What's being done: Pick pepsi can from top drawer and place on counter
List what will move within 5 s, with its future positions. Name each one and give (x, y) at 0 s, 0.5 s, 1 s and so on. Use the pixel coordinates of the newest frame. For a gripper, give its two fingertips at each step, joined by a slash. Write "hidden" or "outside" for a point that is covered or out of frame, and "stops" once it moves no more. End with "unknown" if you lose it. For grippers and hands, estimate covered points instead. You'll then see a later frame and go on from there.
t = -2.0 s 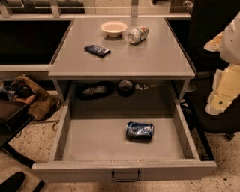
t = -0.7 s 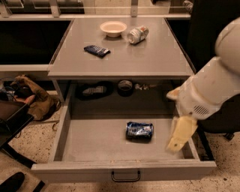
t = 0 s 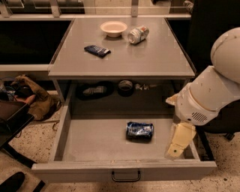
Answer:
gripper with yellow fingers: (170, 157)/(167, 100) (162, 159)/(158, 106) (156, 161)/(150, 110) (145, 151)/(139, 107) (136, 143)/(132, 104) (136, 143)/(133, 102) (137, 142)/(139, 100) (139, 143)/(142, 103) (140, 144)/(145, 105) (141, 144)/(145, 107) (140, 144)/(144, 111)

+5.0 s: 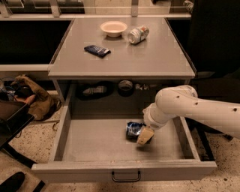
blue pepsi can: (140, 131) (140, 128) (142, 124) (137, 108) (129, 90) (127, 84) (121, 66) (128, 64) (134, 62) (138, 61) (139, 61)
gripper with yellow fingers: (140, 144)/(144, 111) (140, 136)/(142, 116) (141, 132)/(143, 114) (137, 116)/(138, 98) (130, 99)/(130, 79) (128, 93)/(128, 73) (123, 76)/(122, 55) (128, 73)/(129, 54) (134, 70)/(136, 53) (138, 68)/(141, 52) (139, 68)/(142, 52)

